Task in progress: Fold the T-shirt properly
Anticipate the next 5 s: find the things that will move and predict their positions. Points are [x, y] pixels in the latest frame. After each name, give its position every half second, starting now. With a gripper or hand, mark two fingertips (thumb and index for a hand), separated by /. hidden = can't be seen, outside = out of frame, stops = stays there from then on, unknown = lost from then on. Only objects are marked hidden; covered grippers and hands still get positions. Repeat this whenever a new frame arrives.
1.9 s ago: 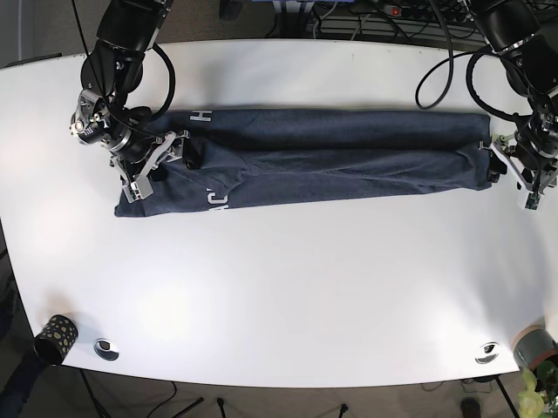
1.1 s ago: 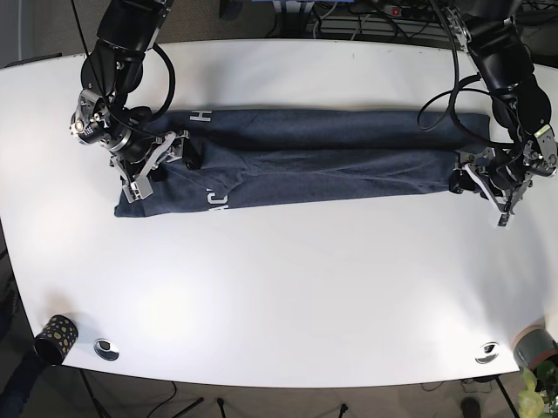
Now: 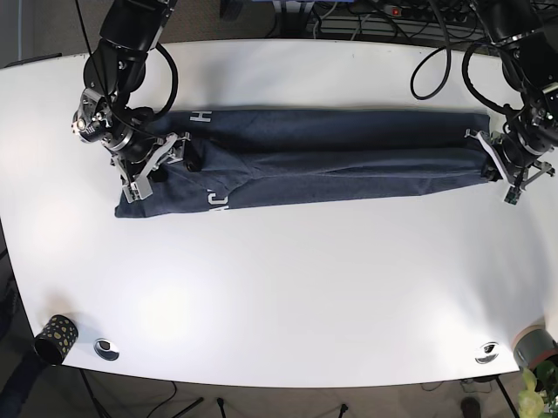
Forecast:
navy T-shirt with white lettering: [295, 158] [295, 157] [295, 157] [295, 157] [295, 157] [296, 158] [298, 162] [281, 162] [265, 163] [255, 163] [254, 162]
robot's left gripper: [490, 180]/[488, 180] [501, 157]/[495, 155] [521, 171]/[493, 162] [510, 147]/[485, 145] [496, 142]/[471, 142] [470, 149]/[467, 149] [464, 178]/[461, 177] [375, 176]/[372, 173] [330, 174]/[327, 171] [313, 170]/[309, 166] [287, 182]/[267, 157]

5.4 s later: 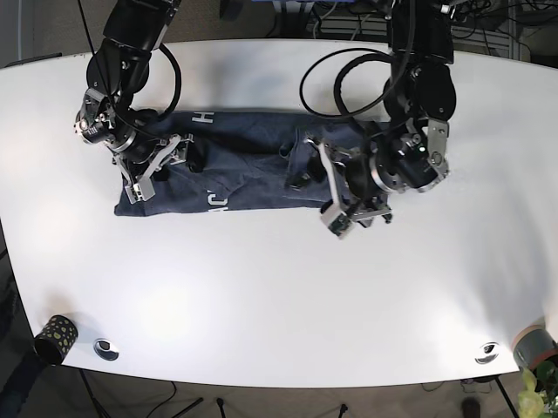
navy T-shirt with white lettering: [253, 162] [247, 156] [250, 158] [252, 159] [242, 161] [225, 163] [212, 173] [210, 182] [219, 183] stops
robot's left gripper: [324, 212]/[300, 189] [400, 196]/[375, 177] [400, 193]/[376, 178] [398, 203]/[373, 184] [400, 196]/[375, 181] [366, 181]/[347, 169] [356, 181]/[337, 168] [303, 169]/[284, 158] [289, 171]/[270, 161] stops
robot's right gripper: [194, 165]/[163, 170] [152, 181]/[122, 181] [115, 168]/[94, 158] [139, 161]/[120, 152] [175, 165]/[155, 160] [142, 166]/[140, 166] [118, 192]/[116, 193] [161, 201]/[158, 203] [209, 194]/[207, 195] [233, 200]/[220, 206] [249, 198]/[210, 214]

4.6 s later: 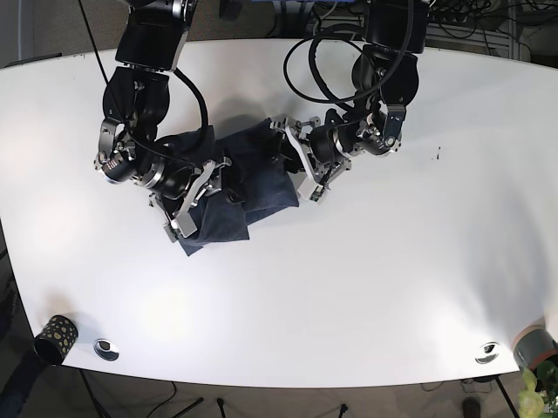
navy T-shirt with white lettering: [223, 184] [222, 184] [222, 181] [220, 181] [217, 180] [214, 179] [243, 177] [289, 191] [286, 191] [284, 192] [290, 194]
robot's left gripper: [289, 171]/[270, 161] [287, 174]/[268, 165] [341, 192]/[322, 183] [384, 204]/[364, 193] [305, 222]/[286, 204] [251, 194]/[234, 174] [306, 203]/[290, 185] [343, 258]/[325, 239] [343, 225]/[324, 206] [343, 197]/[325, 182] [360, 220]/[342, 204]
robot's right gripper: [238, 199]/[213, 210] [258, 195]/[220, 214] [280, 198]/[240, 228] [230, 192]/[195, 210] [171, 225]/[159, 229] [162, 215]/[152, 218] [181, 184]/[171, 187] [228, 180]/[217, 187] [221, 225]/[209, 231] [219, 210]/[209, 214] [192, 220]/[181, 225]

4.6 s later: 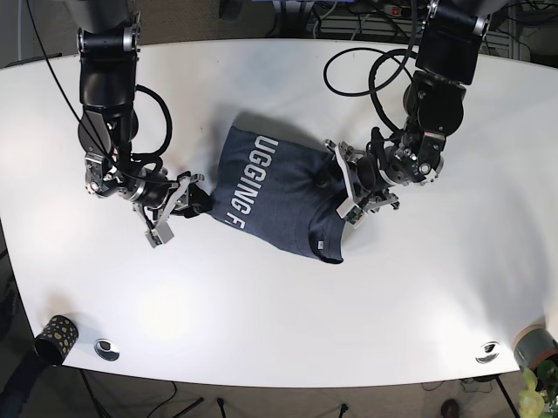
navy T-shirt with white lettering: [283, 192] [291, 194] [299, 197] [310, 197] [327, 192] [345, 187] [377, 188] [440, 196] [486, 191] [519, 177] [553, 163]
robot's left gripper: [343, 202]/[325, 187] [365, 232]/[346, 216] [370, 238]/[349, 221] [372, 232]/[350, 220] [384, 228]/[361, 221] [370, 228]/[346, 221] [371, 201]/[338, 189] [436, 202]/[405, 193] [548, 186]/[519, 181] outside/[556, 165] outside/[535, 202]
robot's right gripper: [207, 208]/[197, 212] [195, 223]/[184, 228] [235, 233]/[224, 239] [235, 191]/[225, 198] [296, 141]/[286, 150] [304, 143]/[294, 153] [277, 155]/[266, 163] [253, 169]/[241, 177] [252, 169]/[240, 178] [248, 176]/[236, 185] [217, 197]/[204, 205]

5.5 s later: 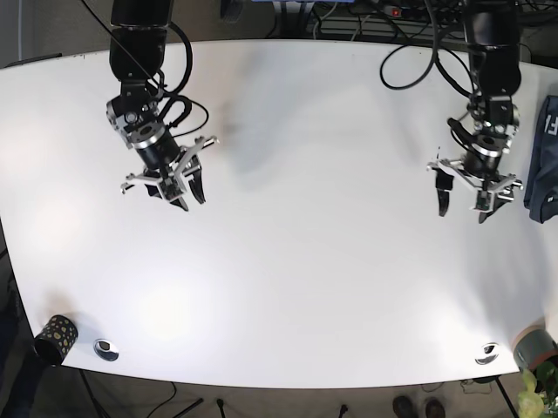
gray T-shirt: hidden [445, 408] [390, 410] [336, 412] [347, 312] [323, 253] [327, 258] [322, 254] [324, 253] [315, 245] [310, 236]
hand on the left: outside outside outside outside outside [193, 400]/[189, 394] [225, 374]/[227, 370] [191, 364]/[177, 342] [220, 300]/[189, 279] [233, 270]/[194, 249] [237, 244]/[199, 215]
hand on the right: outside outside outside outside outside outside outside [415, 300]/[420, 279] [438, 289]/[454, 269] [440, 305]/[461, 296] [416, 293]/[442, 264]
robot's left gripper: [483, 224]/[448, 217] [438, 166]/[400, 156] [429, 96]/[390, 85] [422, 26]/[384, 17] outside outside outside outside [422, 5]/[391, 0] [426, 11]/[393, 4] [425, 11]/[389, 4]
robot's right gripper: [195, 203]/[181, 210] [176, 142]/[162, 146] [178, 85]/[164, 90] [180, 17]/[167, 23] outside outside outside outside outside outside outside

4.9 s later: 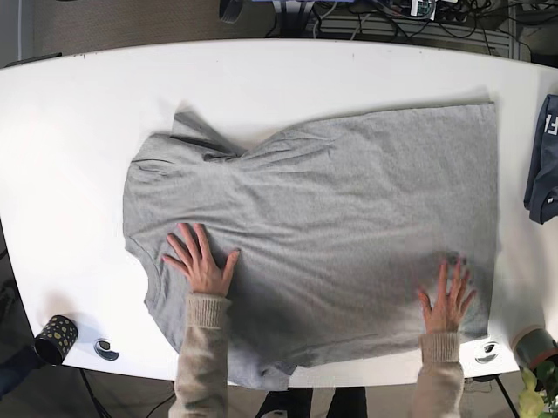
gray T-shirt: [310, 239] [312, 221] [303, 248] [303, 248] [310, 243] [310, 236] [306, 230] [300, 223] stops
hand on the left: [236, 252]/[197, 224] [241, 213]/[207, 182] [214, 220]/[190, 203] [271, 113]/[242, 99] [261, 122]/[235, 102] [235, 142]/[221, 100] [191, 139]/[155, 123] [217, 257]/[180, 237] [234, 344]/[197, 323] [235, 370]/[201, 351] outside
hand on the right: [420, 292]/[444, 261] [398, 299]/[433, 277] [393, 310]/[426, 284] [385, 303]/[418, 273] [385, 303]/[418, 274] [391, 307]/[427, 278] [394, 288]/[431, 258] [402, 317]/[432, 290] [413, 343]/[438, 320] [428, 354]/[450, 335] [447, 349]/[462, 334]
robot's left gripper: [425, 9]/[390, 2] [432, 27]/[393, 20] [433, 59]/[394, 52] [464, 94]/[425, 95] [472, 109]/[434, 111] [458, 109]/[420, 109] [458, 121]/[420, 122] [434, 123]/[395, 121] [439, 126]/[400, 124] stops
robot's right gripper: outside outside [158, 11]/[145, 14] [160, 50]/[147, 54] [161, 86]/[150, 89] [175, 91]/[149, 95] [186, 84]/[165, 84] [187, 86]/[168, 83] [172, 78]/[152, 75] [171, 69]/[152, 66] [203, 66]/[184, 64]

